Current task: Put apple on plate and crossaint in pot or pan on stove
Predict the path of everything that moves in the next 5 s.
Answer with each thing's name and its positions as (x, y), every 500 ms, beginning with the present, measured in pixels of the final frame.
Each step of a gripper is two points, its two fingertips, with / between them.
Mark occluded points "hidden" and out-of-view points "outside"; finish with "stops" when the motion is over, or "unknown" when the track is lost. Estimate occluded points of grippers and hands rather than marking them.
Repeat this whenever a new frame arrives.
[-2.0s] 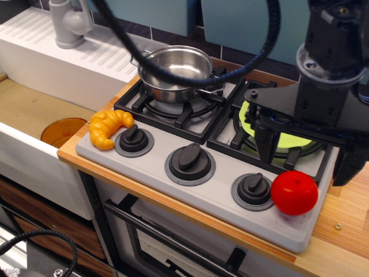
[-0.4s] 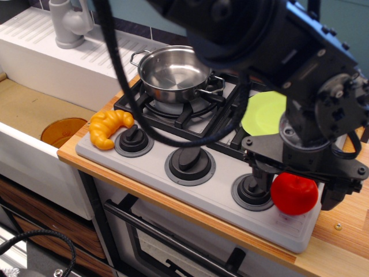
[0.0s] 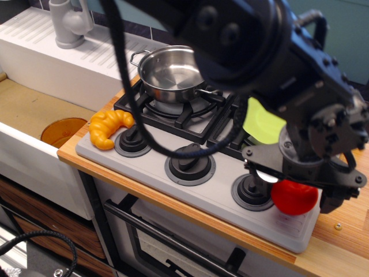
red apple: (294, 193) (300, 195) (304, 195) (310, 166) (316, 137) (318, 111) (300, 97) (301, 104) (302, 115) (303, 113) (308, 102)
black robot gripper: (265, 196)/(326, 213) (270, 201)/(329, 217) (276, 205)/(330, 220) (280, 176)/(336, 190) (285, 146)/(342, 160) (285, 120)/(343, 133) (271, 106)/(322, 118) (272, 113)/(323, 124) (273, 122)/(326, 136) (271, 121)/(328, 136) (271, 110)/(331, 128)

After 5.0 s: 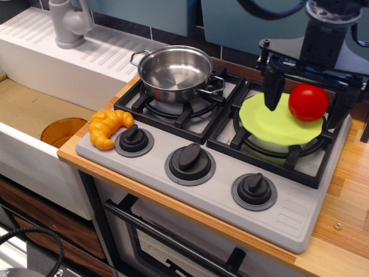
red apple: (308, 102) (293, 92) (295, 92) (290, 90) (288, 90) (294, 91) (286, 89) (292, 91) stops
black robot gripper: (271, 110)/(331, 128) (257, 101)/(315, 120) (187, 57)/(238, 77) (148, 52)/(195, 68) (112, 72)/(157, 84) (100, 89)/(144, 101) (98, 92)/(141, 104) (97, 95)/(140, 107) (91, 96)/(133, 108) (87, 101)/(126, 112) (85, 113)/(123, 121)

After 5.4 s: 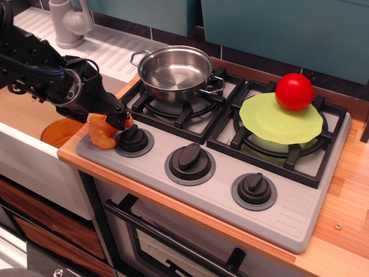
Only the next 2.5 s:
orange croissant: (107, 128) (105, 126) (108, 120) (101, 89) (119, 51) (163, 55)
black robot gripper: (84, 122)/(121, 129) (88, 122)/(116, 129) (90, 115)/(119, 123) (81, 87)/(113, 94) (98, 50)/(131, 55) (143, 55)/(174, 57)

